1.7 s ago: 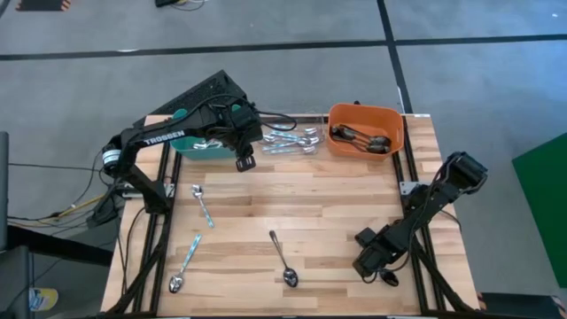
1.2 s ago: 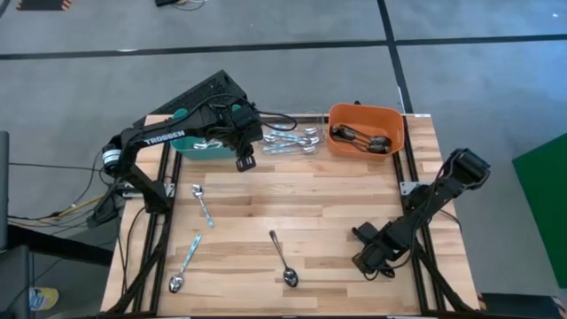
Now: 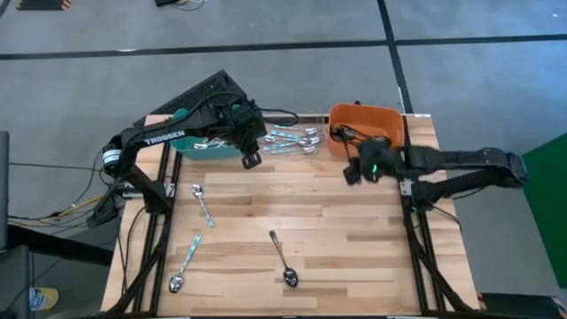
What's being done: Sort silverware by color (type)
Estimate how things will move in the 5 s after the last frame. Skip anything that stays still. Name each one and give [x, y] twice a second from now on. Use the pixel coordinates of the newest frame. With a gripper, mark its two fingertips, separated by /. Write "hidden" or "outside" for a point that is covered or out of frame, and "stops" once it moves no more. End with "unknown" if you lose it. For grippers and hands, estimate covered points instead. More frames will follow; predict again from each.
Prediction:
black spoon: [349, 157] [362, 132] [366, 125] [362, 131] [360, 137] stops
robot's left gripper: [257, 143]/[259, 148] [256, 142]/[258, 147] [250, 132]/[253, 137] [248, 131]/[251, 135] [243, 134]/[246, 139] [230, 142]/[234, 146] [211, 165]/[215, 169] [203, 184]/[207, 187] [204, 197]/[210, 198] [205, 204]/[211, 203] [200, 204]/[205, 203]
robot's right gripper: [347, 163]/[348, 162] [362, 124]/[362, 124] [365, 125]/[365, 125] [361, 136]/[362, 135] [363, 140]/[365, 138] [360, 131]/[362, 128] [357, 123]/[359, 121] stops

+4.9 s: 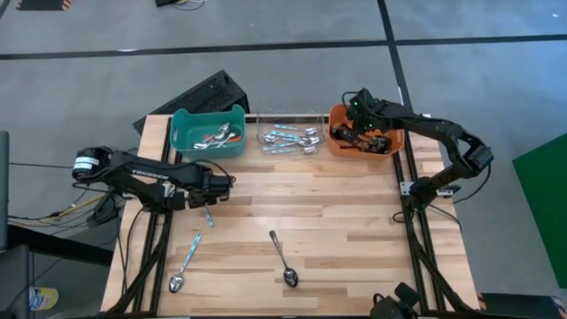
small blue-handled spoon: [203, 204] [203, 204] [203, 204] [204, 204] [211, 201] [227, 183] [244, 138] [260, 110] [274, 105] [279, 115] [285, 126]
robot's left gripper: [203, 204]/[208, 203] [201, 204]/[206, 203] [200, 204]/[205, 203] [202, 208]/[206, 207] [206, 206]/[206, 206] [228, 195]/[229, 195] [249, 141]/[249, 141] [255, 94]/[255, 94] [279, 109]/[279, 109] [281, 120]/[281, 121] [279, 125]/[280, 127]

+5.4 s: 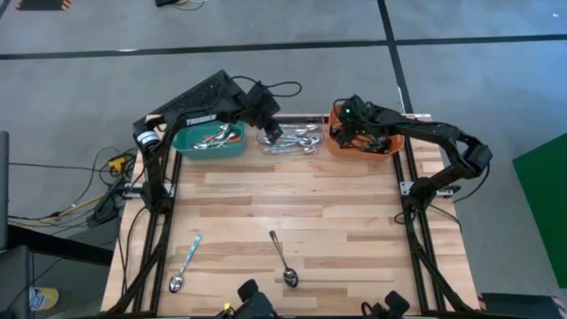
robot's left gripper: [278, 125]/[280, 128] [266, 115]/[269, 118] [251, 121]/[254, 125] [238, 138]/[240, 143] [238, 140]/[239, 145] [235, 145]/[237, 150] [234, 162]/[235, 167] [233, 171]/[233, 177] stops
robot's right gripper: [346, 126]/[348, 124] [341, 125]/[343, 123] [326, 141]/[327, 139] [310, 168]/[315, 164] [295, 209]/[301, 207] [297, 231]/[301, 228] [291, 254]/[297, 252] [291, 283]/[297, 282] [292, 281]/[298, 280] stops

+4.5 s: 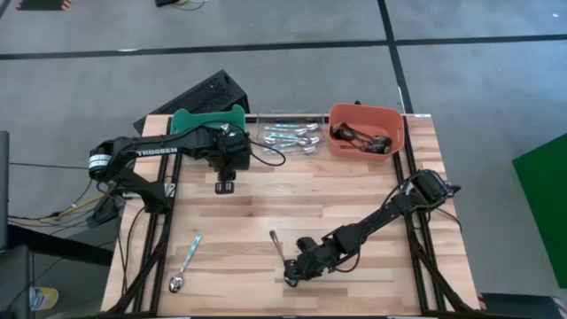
robot's left gripper: [235, 171]/[234, 176] [235, 171]/[235, 176] [236, 170]/[235, 176] [227, 173]/[226, 178] stops
robot's right gripper: [293, 281]/[299, 280] [294, 278]/[301, 277] [288, 283]/[294, 283] [279, 275]/[286, 275] [276, 256]/[283, 255] [276, 251]/[282, 250] [274, 255]/[281, 254] [275, 258]/[282, 256] [274, 259]/[280, 258] [278, 260]/[284, 259] [279, 255]/[285, 253]

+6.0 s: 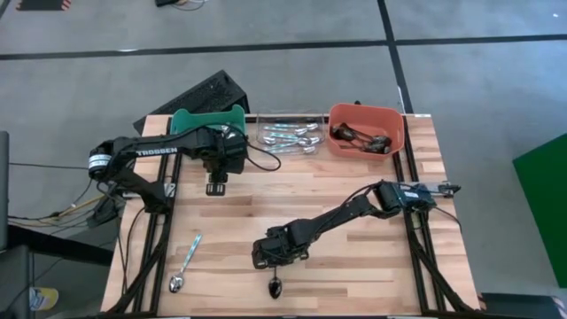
black spoon: [276, 269] [276, 269] [284, 269] [293, 262] [301, 256] stops
robot's right gripper: [272, 263]/[279, 262] [278, 261]/[285, 260] [287, 259]/[287, 259] [287, 257]/[287, 257] [305, 250]/[305, 250] [304, 238]/[304, 238] [302, 252]/[306, 250] [300, 258]/[308, 253] [302, 256]/[310, 251] [303, 260]/[307, 257] [305, 257]/[305, 256]

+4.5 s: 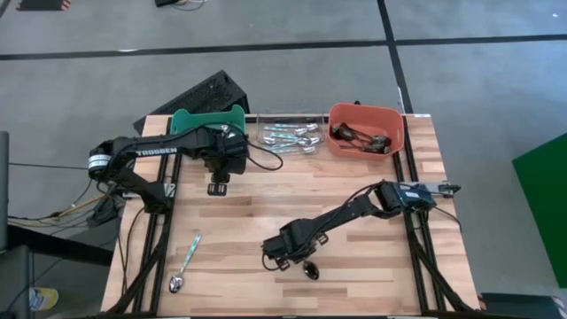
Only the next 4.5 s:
black spoon: [300, 255] [301, 254] [313, 218] [336, 150] [362, 112] [367, 118] [365, 133] stops
robot's left gripper: [228, 174]/[228, 179] [229, 174]/[228, 179] [229, 174]/[228, 179] [232, 172]/[232, 178] [233, 171]/[235, 176] [232, 169]/[235, 174] [232, 167]/[235, 172] [231, 165]/[234, 170] [227, 176]/[232, 182] [216, 201]/[222, 208]
robot's right gripper: [303, 260]/[307, 257] [305, 257]/[305, 256] [318, 220]/[318, 220] [337, 151]/[337, 151] [370, 108]/[370, 108] [372, 120]/[372, 120] [369, 133]/[370, 131] [370, 135]/[372, 132] [373, 134]/[377, 127] [373, 134]/[377, 128]

